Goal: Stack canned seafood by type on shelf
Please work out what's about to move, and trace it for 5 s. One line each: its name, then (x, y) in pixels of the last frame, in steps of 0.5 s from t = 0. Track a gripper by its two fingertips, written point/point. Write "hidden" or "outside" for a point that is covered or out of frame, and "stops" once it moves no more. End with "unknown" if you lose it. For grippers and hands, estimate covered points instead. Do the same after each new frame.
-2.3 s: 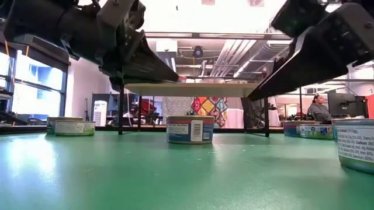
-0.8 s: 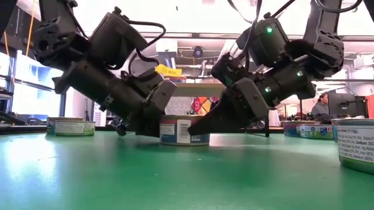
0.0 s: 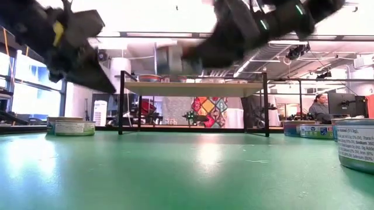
blue tuna can with barcode: (179, 59) (159, 66) (144, 71) (146, 73) (145, 74) stops
robot's left gripper: (115, 92)/(115, 92) (116, 42)/(116, 42) (122, 35)/(122, 35) (141, 49)/(141, 49) (145, 69)/(145, 69) (144, 71)/(144, 71) (144, 59)/(144, 59) (152, 36)/(152, 36) (95, 72)/(95, 72) outside outside
robot's right gripper: (182, 56)/(185, 67) (153, 46)/(160, 52) (145, 69)/(154, 72) (145, 69)/(156, 74) (145, 69)/(156, 74) (143, 56)/(154, 60) (161, 66)/(166, 68) (205, 77)/(210, 81) (217, 79)/(222, 86) (242, 81)/(239, 84) (233, 54)/(234, 64)

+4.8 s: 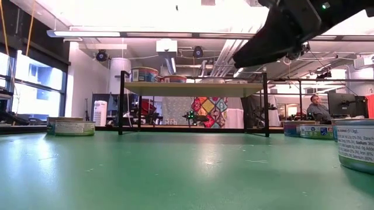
green tuna can: hidden (103, 135) (103, 135) (103, 135) (122, 132) (121, 132) (129, 131) (157, 131) (215, 76) (238, 73) (239, 77)
robot's left gripper: outside (109, 97)/(109, 97) (64, 83)/(64, 83) (75, 115)/(75, 115) (126, 88)/(126, 88) (85, 132)/(85, 132) (112, 135)/(112, 135) (90, 141)/(90, 141) (129, 113)/(129, 113) (218, 46)/(218, 46) (222, 53)/(222, 53)
robot's right gripper: (234, 58)/(236, 66) (234, 52)/(234, 64) (206, 73)/(214, 82) (180, 93)/(173, 101) (151, 122)/(153, 120) (147, 130)/(155, 127) (127, 136)/(137, 134) (154, 133)/(162, 134) (219, 59)/(227, 62) (232, 75)/(244, 75) (231, 76)/(242, 80)

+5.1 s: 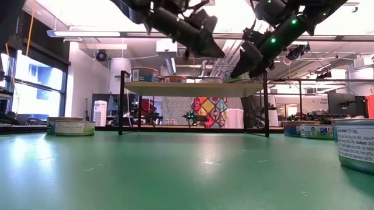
robot's left gripper: (224, 56)/(224, 56) (237, 73)/(237, 73) (237, 73)/(237, 73) (240, 42)/(240, 42) (214, 23)/(214, 23) (181, 29)/(181, 29) (181, 42)/(181, 42) (184, 36)/(184, 36) (182, 29)/(182, 29) stops
robot's right gripper: (231, 76)/(242, 80) (236, 80)/(246, 81) (244, 68)/(253, 69) (256, 58)/(265, 61) (245, 64)/(254, 70) (234, 48)/(239, 53) (226, 62)/(230, 65) (215, 64)/(219, 68) (218, 63)/(221, 67) (223, 59)/(225, 61) (211, 75)/(214, 75)

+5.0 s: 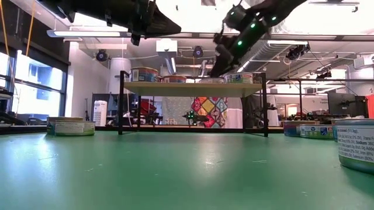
green tuna can: (367, 146) (367, 146) (367, 146) (367, 146) (367, 146) (367, 146) (367, 146) (219, 136) (210, 135) (210, 135) (211, 114)
robot's left gripper: (181, 30)/(181, 30) (181, 30)/(181, 30) (181, 29)/(181, 29) (180, 34)/(180, 34) (191, 44)/(191, 44) (199, 11)/(199, 11) (197, 34)/(197, 34) (187, 41)/(187, 41) (157, 109)/(157, 109) (165, 145)/(165, 144) (185, 130)/(185, 130)
robot's right gripper: (210, 76)/(214, 77) (204, 82)/(208, 83) (203, 61)/(208, 62) (277, 20)/(267, 29) (353, 59)/(321, 73) outside/(336, 100) outside/(334, 113) (237, 70)/(229, 71) (306, 132)/(282, 132) (279, 150)/(260, 148) (219, 146)/(214, 139)

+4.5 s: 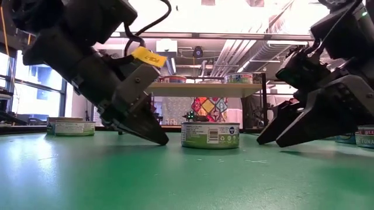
green tuna can: (210, 135) (211, 114) (211, 92) (212, 70) (211, 57) (209, 70) (211, 74) (214, 73) (213, 72) (206, 76) (203, 79)
robot's left gripper: (165, 145)/(165, 144) (185, 130)/(185, 130) (179, 120)/(179, 120) (162, 78)/(162, 78) (206, 14)/(206, 14) (210, 63)/(210, 63) (209, 71)/(209, 71) (204, 78)/(204, 78) (207, 66)/(207, 66) (212, 59)/(212, 59) (205, 69)/(205, 69)
robot's right gripper: (279, 150)/(260, 148) (219, 146)/(214, 139) (199, 139)/(202, 135) (215, 76)/(220, 78) (210, 59)/(218, 63) (208, 71)/(216, 74) (211, 72)/(219, 75) (214, 65)/(222, 68) (213, 68)/(221, 69) (206, 71)/(214, 72) (208, 73)/(216, 73)

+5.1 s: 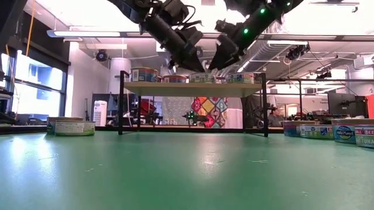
green tuna can: (203, 79) (212, 79) (212, 79) (212, 79) (212, 79) (212, 79) (212, 79) (212, 79) (212, 79) (212, 79) hidden
blue can with red stripes: hidden hidden hidden hidden hidden hidden hidden (66, 130) (91, 130) (132, 129) (150, 129)
robot's left gripper: (203, 72)/(203, 72) (214, 77)/(214, 77) (212, 51)/(212, 51) (210, 28)/(210, 28) (184, 77)/(184, 77) outside outside (56, 66)/(56, 66) (23, 139)/(23, 139) (134, 119)/(134, 119) (106, 137)/(106, 137)
robot's right gripper: (209, 68)/(218, 69) (233, 20)/(238, 31) (251, 48)/(250, 56) (319, 79)/(299, 92) (326, 114)/(291, 115) (270, 111)/(261, 113) (269, 110)/(261, 112) (269, 109)/(261, 112) (269, 110)/(261, 113) (262, 110)/(256, 113) (207, 114)/(205, 115)

